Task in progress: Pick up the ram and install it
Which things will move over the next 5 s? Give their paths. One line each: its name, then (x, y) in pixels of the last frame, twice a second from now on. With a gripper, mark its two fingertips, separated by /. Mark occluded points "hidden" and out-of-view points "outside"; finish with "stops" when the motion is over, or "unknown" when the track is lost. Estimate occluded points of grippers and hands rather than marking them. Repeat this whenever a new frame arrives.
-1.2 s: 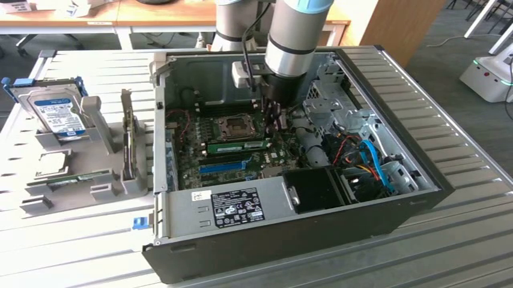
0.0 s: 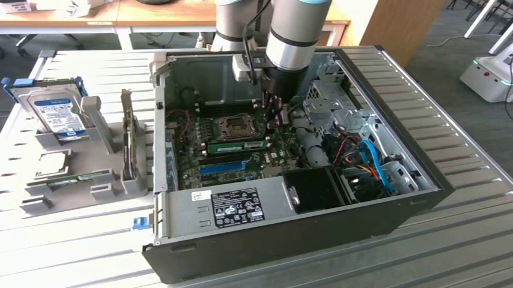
black robot gripper: (266, 133)/(269, 132) (265, 132)/(268, 132) (262, 132)/(265, 132) (256, 133)/(259, 133) (250, 134)/(254, 133) (244, 135)/(247, 134) (237, 136)/(240, 135) (230, 137)/(233, 136) (225, 138)/(228, 137) stops

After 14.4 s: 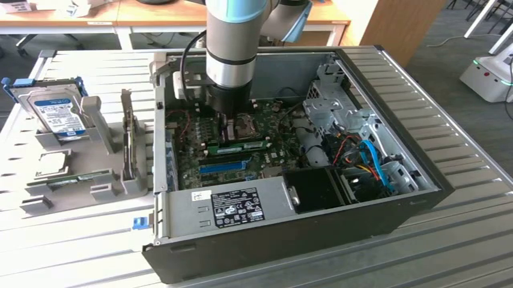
black robot gripper: (222, 146)/(225, 146) (222, 146)/(225, 146) (222, 146)/(225, 146) (222, 146)/(225, 145) (222, 143)/(225, 142) (222, 140)/(225, 139) (222, 135)/(226, 134) (223, 131)/(226, 130) (223, 127)/(226, 126) (223, 124)/(226, 123) (223, 121)/(226, 120)

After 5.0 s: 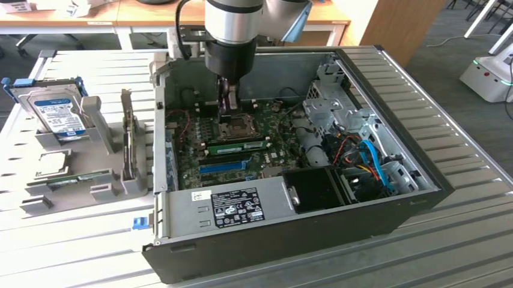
black robot gripper: (223, 121)/(226, 120) (223, 120)/(227, 120) (226, 120)/(229, 119) (232, 118)/(235, 118) (239, 118)/(242, 117) (244, 117)/(247, 117) (247, 117)/(250, 116) (247, 116)/(251, 115) (248, 113)/(251, 112) (249, 109)/(252, 108) (249, 104)/(252, 103)

